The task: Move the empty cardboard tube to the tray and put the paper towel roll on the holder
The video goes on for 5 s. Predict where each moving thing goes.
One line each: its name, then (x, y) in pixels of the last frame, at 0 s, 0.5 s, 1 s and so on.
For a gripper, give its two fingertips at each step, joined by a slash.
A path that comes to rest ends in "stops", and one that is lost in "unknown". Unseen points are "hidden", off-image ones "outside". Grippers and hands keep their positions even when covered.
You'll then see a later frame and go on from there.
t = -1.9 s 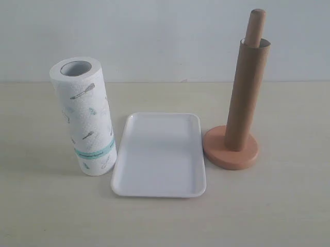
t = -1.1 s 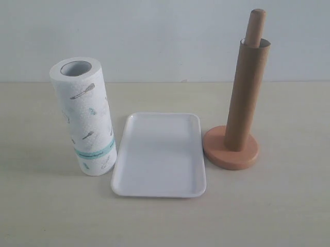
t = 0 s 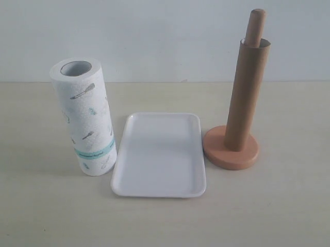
brown cardboard tube: (245, 96) (245, 96) (245, 96) (245, 96) (245, 86) (245, 75) (245, 65) hidden (189, 8) (154, 119) (162, 103)
robot's right gripper: outside outside (268, 107)/(305, 99) (232, 96)/(266, 88) (234, 81)/(258, 77) (231, 75)/(252, 72) (234, 53)/(257, 47) outside outside (129, 92)/(162, 85) (148, 73)/(175, 80)

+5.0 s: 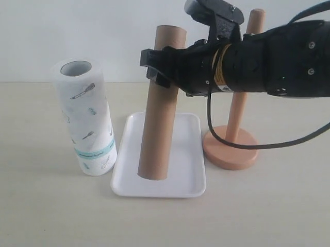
brown cardboard tube: (162, 103) (157, 114) (159, 112) (170, 97) (176, 55) (176, 42) (175, 76) (171, 126) (169, 140) (163, 140) (153, 140)
robot's right gripper: (148, 73)/(175, 80) (146, 92)/(172, 96) (143, 79)/(166, 86) (147, 82)/(169, 73) (144, 32)/(167, 15) (151, 18)/outside (146, 46)/(173, 36) (150, 103)/(176, 104) (152, 110)/(176, 113) (150, 116)/(179, 121) (168, 110)/(168, 110)

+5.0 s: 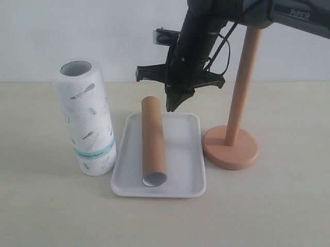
brown cardboard tube: (153, 140) (145, 141) (137, 142) (130, 143) stops
robot's right gripper: (168, 110)/(168, 110) (158, 104)/(159, 104) (222, 111)/(222, 111) (283, 57)/(283, 57) outside outside outside outside outside outside outside

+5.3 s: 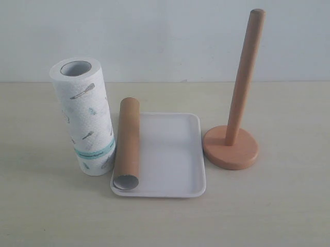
robot's left gripper: outside outside outside (44, 119)/(46, 120) (49, 108)/(50, 109) (45, 105)/(54, 110) (33, 97)/(69, 119) (29, 102)/(69, 128) (52, 99)/(86, 121) (83, 83)/(111, 102) (90, 82)/(110, 92)

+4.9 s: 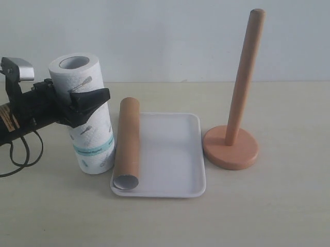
white printed paper towel roll: (85, 114) (86, 115) (39, 37) (42, 33) hidden hidden hidden hidden (256, 17) (249, 44) (244, 71)
robot's left gripper: (90, 82)/(110, 92) (92, 82)/(111, 93) outside outside outside outside outside outside outside outside (247, 37)/(281, 45)

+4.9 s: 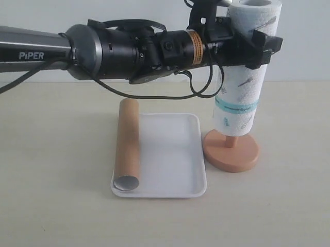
white printed paper towel roll: (244, 68) (242, 81) (240, 95) (242, 102) (244, 104) (245, 105) stops
wooden paper towel holder: (239, 104) (239, 106) (239, 107) (241, 110) stops
robot's left gripper: (247, 34)/(282, 41) (242, 51)/(275, 63) (243, 68)/(273, 81) (244, 68)/(275, 79) (247, 57)/(285, 72) (260, 59)/(288, 94) (240, 52)/(264, 80) (186, 92)/(188, 119) (164, 109)/(160, 152) (156, 100)/(148, 152) (155, 100)/(149, 151)

